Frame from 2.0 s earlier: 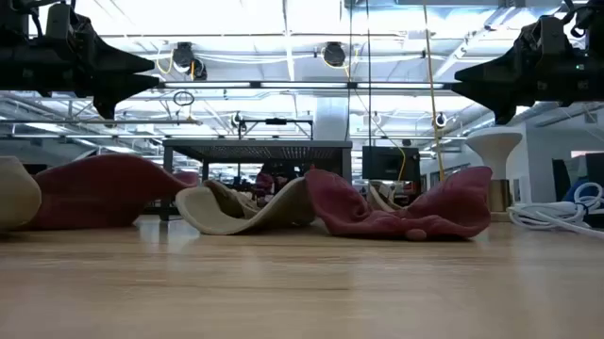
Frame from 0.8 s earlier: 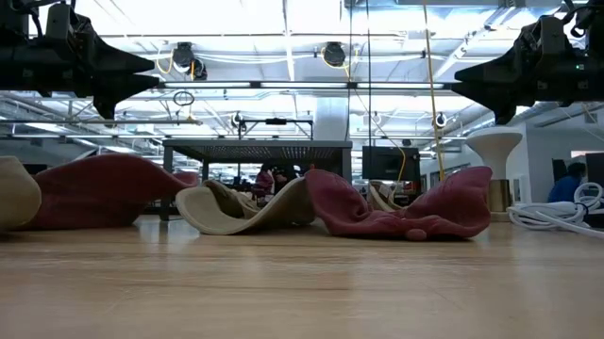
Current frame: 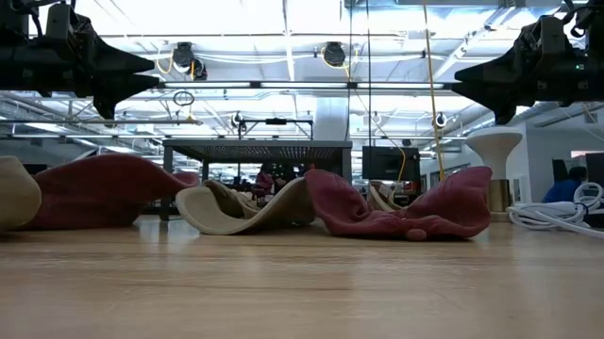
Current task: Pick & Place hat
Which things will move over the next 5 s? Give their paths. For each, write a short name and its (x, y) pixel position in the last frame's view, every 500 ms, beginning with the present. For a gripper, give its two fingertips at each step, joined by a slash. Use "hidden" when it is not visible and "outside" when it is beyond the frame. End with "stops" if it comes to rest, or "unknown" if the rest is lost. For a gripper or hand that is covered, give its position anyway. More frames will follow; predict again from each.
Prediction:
robot's right gripper: (456, 83)/(452, 93) (456, 81)/(452, 92) (454, 74)/(452, 86) (441, 31)/(444, 41) (412, 12)/(416, 22) (434, 17)/(438, 29) (491, 56)/(499, 63) (494, 68)/(503, 73) (480, 84)/(509, 86) (459, 101)/(489, 101) (450, 101)/(481, 102)

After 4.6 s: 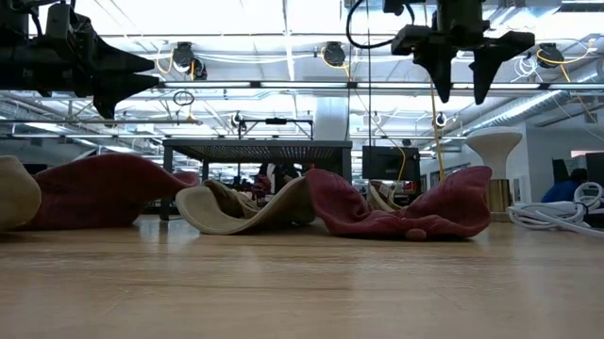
maroon baseball cap: (400, 207) (400, 207) (400, 207) (400, 207) (400, 207) (400, 207) (400, 207) (402, 208) (405, 209) (424, 197) (439, 147)
robot's right gripper: (455, 101)/(485, 102) (444, 104)/(474, 105) (422, 122)/(451, 125) (432, 151)/(463, 154) (435, 183)/(468, 187) (431, 203)/(464, 209) (433, 203)/(462, 208) (446, 204)/(449, 205) (432, 198)/(433, 198) (441, 167)/(442, 168) (451, 111)/(452, 112)

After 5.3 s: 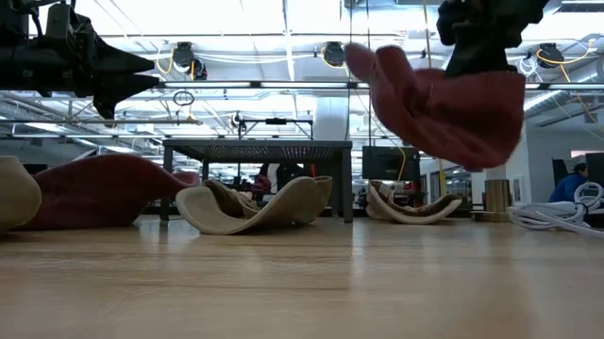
maroon baseball cap: (442, 107) (430, 88) (396, 49) (368, 26) (337, 8) (318, 1) (315, 0) (317, 1) (320, 4) stops
robot's left gripper: (160, 80)/(155, 66) (160, 80)/(155, 66) (160, 80)/(155, 66) (160, 80)/(155, 66) (160, 81)/(155, 64) (156, 48)/(148, 27) (167, 6)/outside outside outside outside outside
robot's right gripper: (446, 79)/(446, 80) (439, 62)/(439, 62) (406, 23)/(406, 24) outside outside outside outside outside outside stops

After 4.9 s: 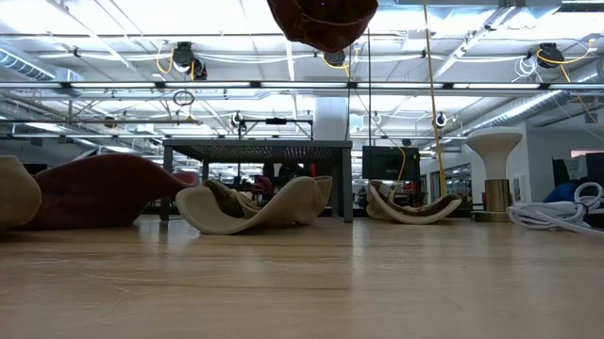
maroon baseball cap: (322, 6) (321, 6) (313, 4) (305, 3) (295, 0) hidden hidden hidden hidden hidden hidden

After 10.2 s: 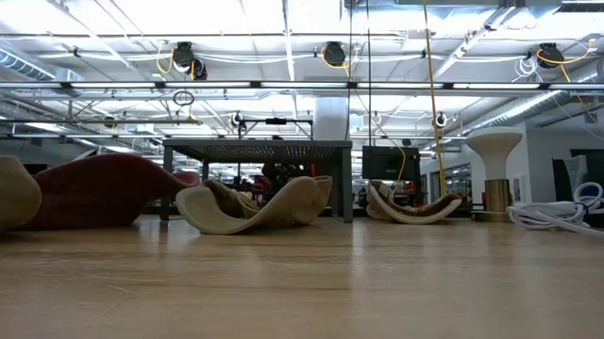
maroon baseball cap: hidden hidden hidden hidden hidden hidden hidden hidden (295, 5) (269, 24) (244, 50)
robot's left gripper: outside outside outside outside outside outside outside outside outside outside (188, 12)/(188, 12)

